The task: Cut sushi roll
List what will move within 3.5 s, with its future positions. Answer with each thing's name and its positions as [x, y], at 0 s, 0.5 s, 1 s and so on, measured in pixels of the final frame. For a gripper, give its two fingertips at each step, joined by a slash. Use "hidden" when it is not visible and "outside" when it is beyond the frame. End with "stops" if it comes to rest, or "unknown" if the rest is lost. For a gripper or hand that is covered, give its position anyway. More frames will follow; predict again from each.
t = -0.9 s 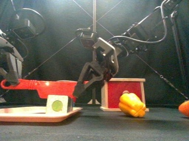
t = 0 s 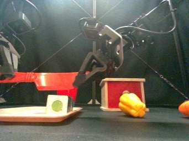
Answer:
red plastic knife: [45, 80] [49, 80] [49, 81] [46, 84] [45, 86] [44, 97] [42, 100] [41, 99]
left gripper: [9, 79]/[13, 77] [12, 80]/[15, 78] [11, 83]/[14, 80] [8, 85]/[11, 83] [7, 87]/[10, 85] [5, 96]/[8, 93] [2, 98]/[6, 96] [1, 97]/[4, 94]
right gripper: [75, 87]/[76, 85] [80, 86]/[82, 84] [81, 87]/[83, 85] [79, 90]/[81, 89] [78, 92]/[80, 90] [77, 105]/[79, 103] [76, 111]/[78, 109] [76, 111]/[78, 108]

